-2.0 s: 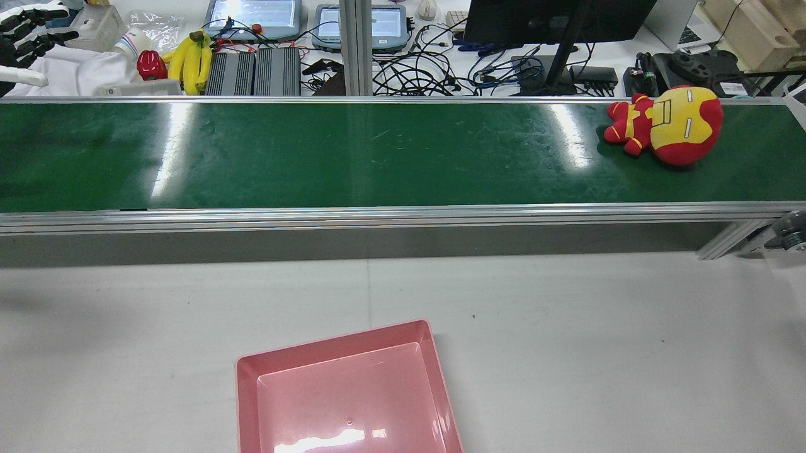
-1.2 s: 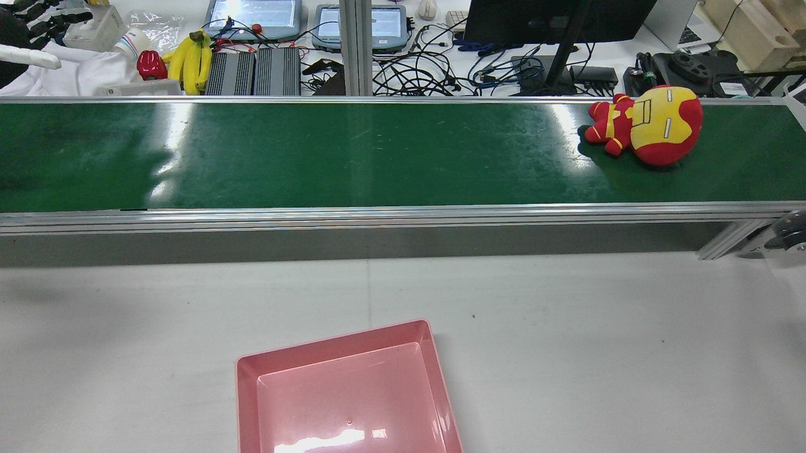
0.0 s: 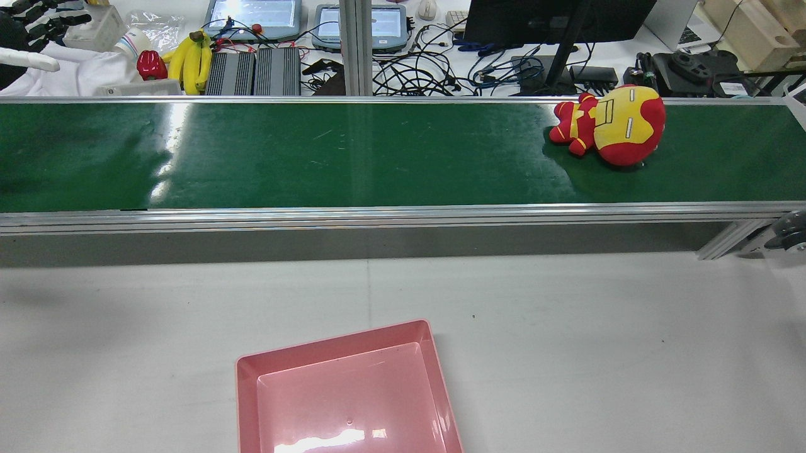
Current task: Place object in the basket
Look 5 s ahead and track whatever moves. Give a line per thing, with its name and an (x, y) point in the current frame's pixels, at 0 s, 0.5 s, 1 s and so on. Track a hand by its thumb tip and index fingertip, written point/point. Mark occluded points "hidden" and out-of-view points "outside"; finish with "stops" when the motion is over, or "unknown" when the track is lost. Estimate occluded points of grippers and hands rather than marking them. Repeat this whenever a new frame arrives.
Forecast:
red and yellow Iron Man plush: (612, 126) (598, 126) (583, 126) (569, 126) (554, 126) (539, 126) (524, 126) (510, 126) (495, 126) (480, 126) (466, 126)
five-fingered robot hand: (58, 67)/(91, 19) (57, 68)/(91, 19) (57, 68)/(91, 20) (56, 67)/(91, 18) (53, 67)/(89, 16) (46, 72)/(82, 20) (44, 82)/(79, 29) (48, 93)/(82, 40) (53, 103)/(86, 50) stops

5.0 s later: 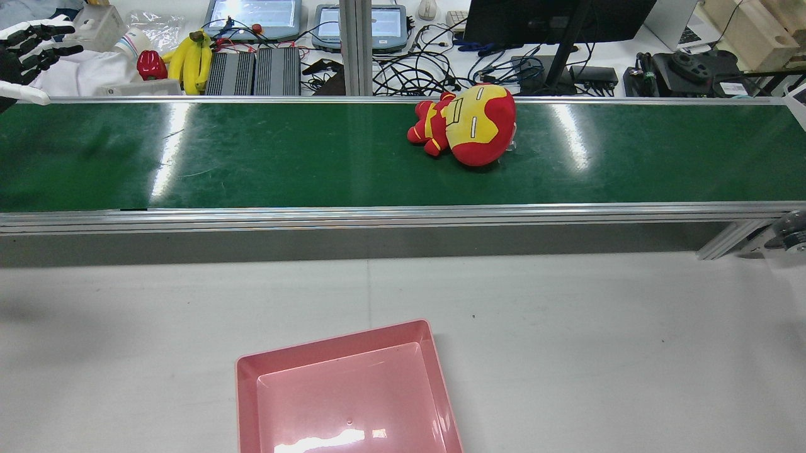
red and yellow Iron Man plush: (466, 126) (450, 125) (435, 125) (421, 125) (405, 125) (390, 125) (377, 125) (360, 125) (345, 125) (330, 125) (315, 125)
five-fingered robot hand: (48, 101)/(83, 48) (50, 98)/(86, 47) (54, 94)/(89, 43) stops

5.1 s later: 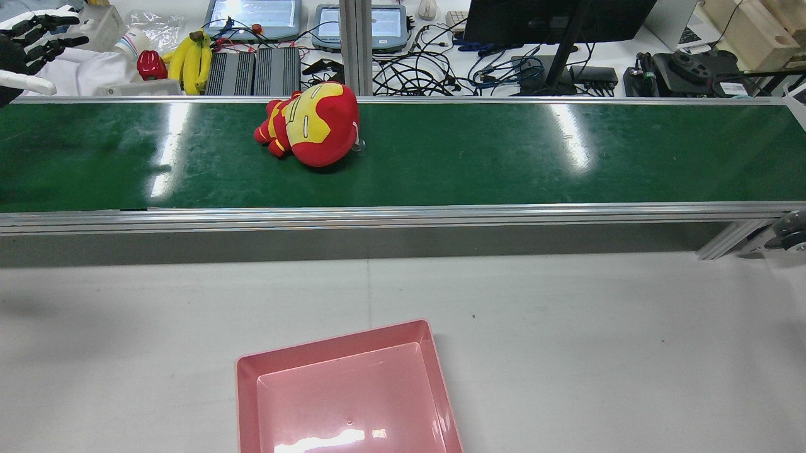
red and yellow Iron Man plush: (311, 125) (295, 125) (280, 125) (263, 125) (248, 125) (232, 125) (216, 125) (200, 125) (185, 125) (171, 125) (160, 127)
five-fingered robot hand: (54, 91)/(88, 40) (58, 92)/(90, 39) (61, 94)/(93, 38) (74, 92)/(100, 31) (96, 104)/(113, 37) (115, 125)/(130, 55) (130, 138)/(147, 66) (146, 151)/(165, 78) (151, 150)/(162, 77) (152, 154)/(165, 79) (162, 163)/(175, 84)

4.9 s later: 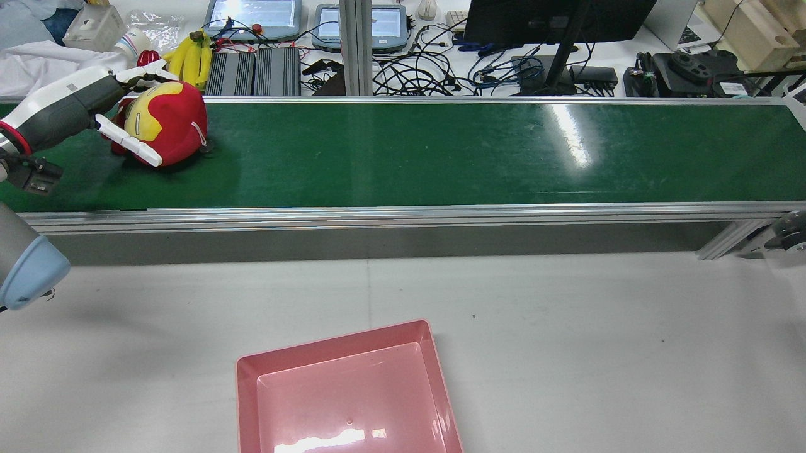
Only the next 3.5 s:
red and yellow Iron Man plush: (161, 125) (156, 131) (155, 131) (194, 169) (280, 294) (329, 367) (350, 394) (364, 413)
five-fingered robot hand: (160, 162)/(176, 82) (167, 160)/(171, 88) (175, 154)/(173, 85) (211, 195)/(219, 116) (291, 324)/(312, 243) (330, 405)/(363, 318) (318, 431)/(376, 332) (307, 440)/(383, 336)

